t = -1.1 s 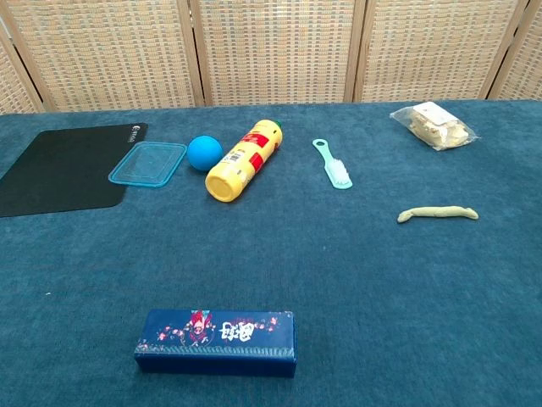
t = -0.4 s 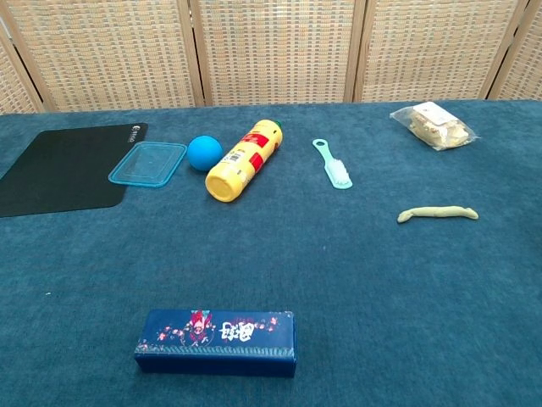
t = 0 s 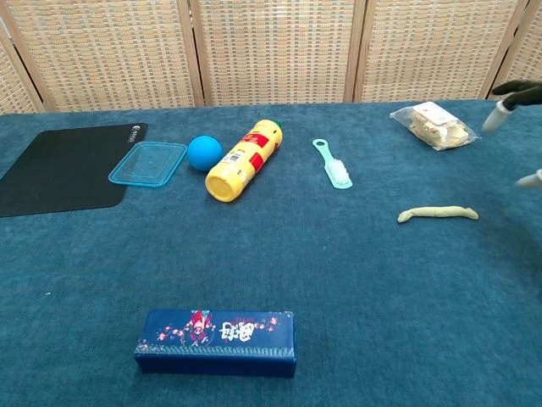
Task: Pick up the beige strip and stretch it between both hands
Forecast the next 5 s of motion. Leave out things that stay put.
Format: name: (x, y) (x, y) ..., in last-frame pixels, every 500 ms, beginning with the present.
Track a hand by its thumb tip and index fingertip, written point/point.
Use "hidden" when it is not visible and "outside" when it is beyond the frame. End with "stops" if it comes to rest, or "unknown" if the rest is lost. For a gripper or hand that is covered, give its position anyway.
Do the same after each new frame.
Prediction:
beige clay strip: (438, 212) (438, 212) (438, 212) (438, 212) (438, 212) (425, 204) (386, 179) (312, 167) (258, 166) (261, 165) (269, 168)
left robot hand: outside outside outside outside outside outside outside outside (112, 157)/(145, 102) (177, 178)/(203, 136) (208, 180)/(230, 145)
right robot hand: (518, 184)/(485, 129) (460, 205)/(445, 176) (453, 216)/(446, 198) (458, 216)/(453, 205) (460, 216)/(455, 206) (445, 206)/(439, 198) (407, 181)/(401, 174) (337, 170)/(334, 164) (286, 170)/(285, 165) (289, 170)/(288, 165) (297, 172)/(296, 167)

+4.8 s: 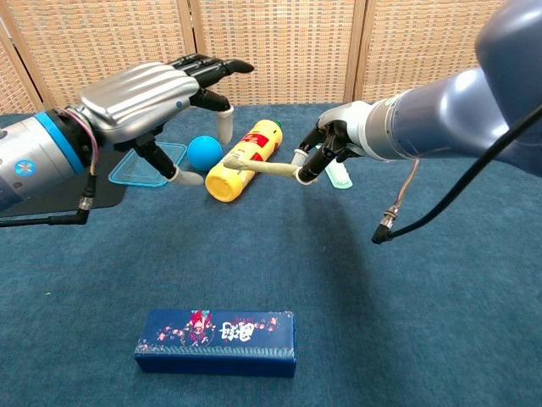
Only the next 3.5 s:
beige clay strip: (268, 168) (271, 168) (273, 169) (274, 170) (276, 171) (277, 170) (278, 166) (265, 152)
left robot hand: (201, 181)/(224, 141) (219, 180)/(237, 152) (231, 179)/(246, 160) (233, 176)/(246, 161) (234, 170)/(245, 159) (236, 163)/(245, 157) (235, 158)/(243, 152) (190, 141)/(198, 136)
right robot hand: (296, 172)/(295, 167) (299, 173)/(297, 167) (302, 174)/(301, 168) (304, 176)/(303, 170) (306, 177)/(305, 171) (309, 177)/(307, 171) (313, 173)/(311, 167) (328, 163)/(325, 157)

